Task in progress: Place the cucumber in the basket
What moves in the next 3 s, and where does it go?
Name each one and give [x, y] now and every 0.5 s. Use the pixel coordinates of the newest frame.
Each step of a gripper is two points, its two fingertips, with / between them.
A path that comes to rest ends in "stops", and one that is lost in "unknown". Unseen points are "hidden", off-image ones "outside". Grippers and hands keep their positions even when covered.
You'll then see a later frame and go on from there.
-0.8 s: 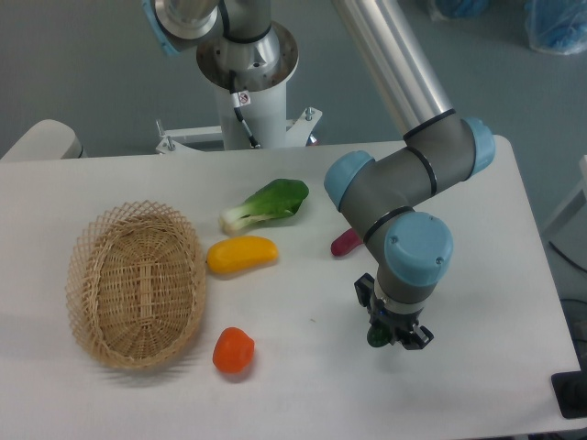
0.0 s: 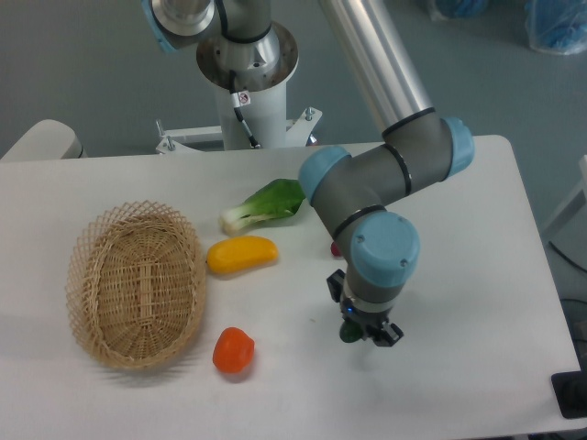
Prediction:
dark green cucumber: [366, 299] [302, 287] [224, 273] [167, 269] [149, 277] [150, 286] [151, 291]
gripper: [363, 332]/[359, 328] [293, 316]/[291, 314] [201, 297]/[199, 295] [146, 295]/[143, 293] [137, 309]/[127, 303] [154, 317]/[112, 290] [207, 322]/[162, 296]

